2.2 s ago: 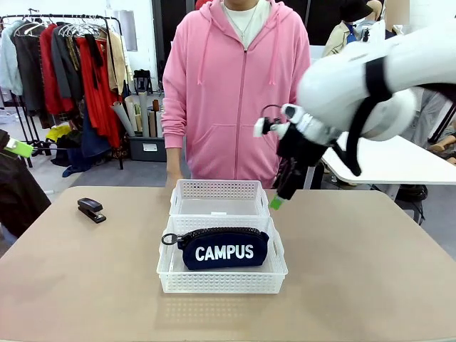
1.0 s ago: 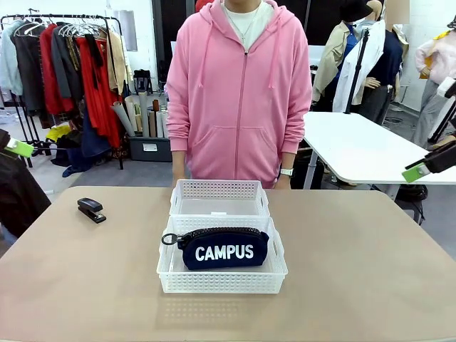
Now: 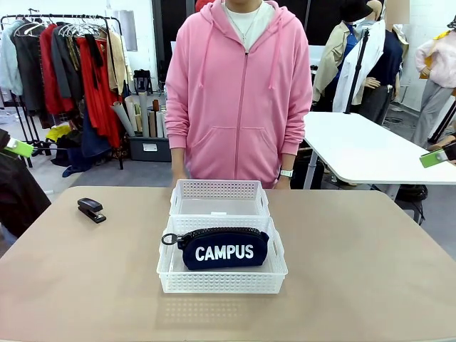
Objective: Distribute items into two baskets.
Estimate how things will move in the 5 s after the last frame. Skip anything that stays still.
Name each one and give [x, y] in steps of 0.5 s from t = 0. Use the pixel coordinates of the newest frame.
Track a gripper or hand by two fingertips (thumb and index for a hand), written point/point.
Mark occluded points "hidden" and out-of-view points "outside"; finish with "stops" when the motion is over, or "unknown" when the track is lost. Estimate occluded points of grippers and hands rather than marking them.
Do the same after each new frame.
hand on the left: [184, 192]/[179, 200] [193, 162]/[192, 167] [127, 162]/[103, 171] [126, 167]/[100, 180] [126, 167]/[100, 180] [127, 167]/[101, 180] [130, 167]/[105, 179] [134, 167]/[109, 179] [135, 167]/[111, 178] stops
hand on the right: [275, 198]/[279, 207] [275, 197]/[279, 206] [271, 195]/[276, 204] [263, 194]/[267, 202] [259, 191]/[264, 200] [260, 191]/[264, 200] [264, 192]/[268, 201] [268, 193]/[272, 202] [271, 194]/[275, 202] stops
robot's left gripper: [30, 153]/[19, 153] [30, 153]/[19, 153] [30, 153]/[19, 153] [30, 153]/[19, 153] [30, 153]/[19, 153] [30, 153]/[19, 153] [35, 150]/[23, 151] [50, 134]/[34, 142] [66, 130]/[45, 142] [77, 129]/[54, 143] [88, 137]/[61, 149]

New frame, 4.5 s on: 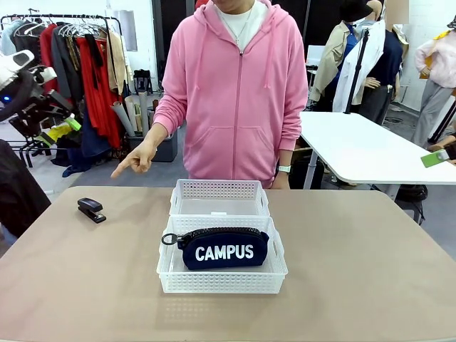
hand on the left: [136, 167]/[112, 177] [137, 167]/[112, 177] [138, 168]/[113, 177] [138, 168]/[114, 178] [139, 168]/[115, 178] [139, 168]/[115, 178] [142, 168]/[118, 179] [152, 170]/[134, 180] [179, 178]/[175, 183] [177, 192]/[172, 199] [177, 192]/[172, 199]
robot's left gripper: [77, 129]/[54, 143] [88, 137]/[61, 149] [94, 151]/[66, 162] [101, 155]/[74, 166] [99, 163]/[71, 173] [100, 175]/[72, 185] [101, 187]/[74, 197] [103, 194]/[76, 205] [104, 200]/[77, 211] [102, 204]/[79, 213] [97, 209]/[85, 214]

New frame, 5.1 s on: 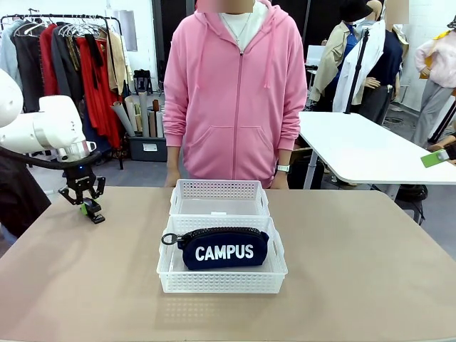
black stapler: [92, 210] [92, 210] [92, 210] [92, 210] [87, 204] [78, 194] [67, 184] [58, 175] [54, 172] stops
hand on the left: [177, 192]/[172, 199] [177, 191]/[172, 198] [177, 190]/[171, 198] [175, 191]/[170, 199] [175, 192]/[169, 200] [177, 193]/[171, 200] [179, 193]/[173, 201] [181, 193]/[175, 201] [185, 191]/[179, 199] [204, 173]/[204, 181] [230, 149]/[228, 159]
robot's left gripper: [96, 210]/[86, 213] [95, 209]/[86, 213] [96, 209]/[86, 213] [96, 209]/[86, 213] [94, 204]/[83, 206] [90, 204]/[78, 203] [76, 185]/[64, 183] [69, 174]/[57, 172] [65, 173]/[54, 171] stops

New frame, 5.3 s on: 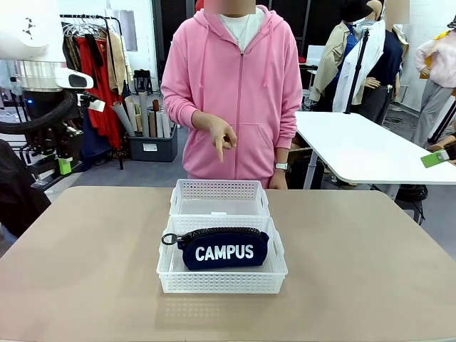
black stapler: [54, 172] [54, 172] [57, 170] [69, 161] [92, 159] [118, 159] [140, 160] [160, 165] [176, 171] [190, 177] [195, 180]
hand on the left: [234, 145]/[222, 162] [229, 146]/[217, 165] [227, 147]/[216, 165] [227, 148]/[216, 166] [227, 149]/[217, 168] [230, 150]/[219, 169] [235, 150]/[224, 169] [236, 152]/[224, 171] stops
hand on the right: [270, 192]/[274, 200] [262, 191]/[266, 199] [261, 191]/[265, 199] [261, 192]/[265, 201] [262, 192]/[267, 201] [265, 193]/[270, 202] [269, 195]/[274, 204] stops
robot's left gripper: [65, 172]/[54, 170] [65, 172]/[54, 170] [65, 173]/[54, 170] [74, 163]/[65, 161] [99, 162]/[92, 159] [124, 162]/[118, 159] [146, 164]/[141, 161] [164, 168]/[161, 164] [181, 176]/[179, 171] [193, 183]/[191, 177] [198, 185]/[196, 180]

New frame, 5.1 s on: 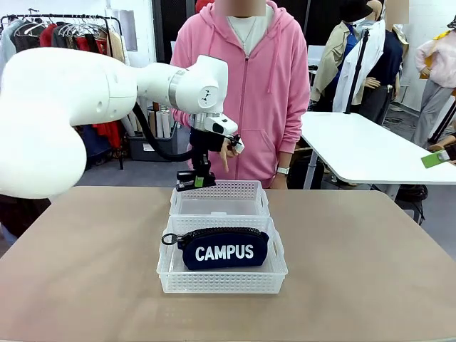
black stapler: [195, 180] [197, 182] [197, 182] [209, 185] [212, 194] [213, 200] [214, 204] [214, 209] stops
hand on the left: [237, 153]/[227, 172] [226, 164]/[229, 172] [187, 192]/[182, 200] [194, 189]/[190, 197] [187, 193]/[182, 201] stops
robot's left gripper: [199, 186]/[197, 181] [199, 188]/[198, 183] [200, 188]/[198, 184] [212, 191]/[211, 186] [214, 199]/[213, 194] [214, 205]/[214, 200] [217, 208]/[216, 204] [218, 207]/[217, 200] [223, 197]/[222, 185] [226, 194]/[223, 180] [226, 194]/[223, 181]

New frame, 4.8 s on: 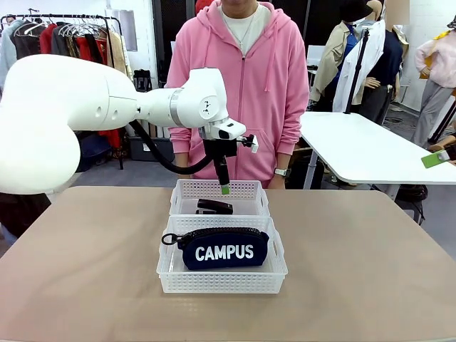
robot's left gripper: [226, 194]/[223, 181] [226, 194]/[223, 181] [226, 194]/[223, 181] [223, 169]/[217, 156] [193, 151]/[184, 137] [152, 137]/[140, 124] [116, 131]/[107, 120] [88, 135]/[80, 125] [67, 150]/[57, 139] stops

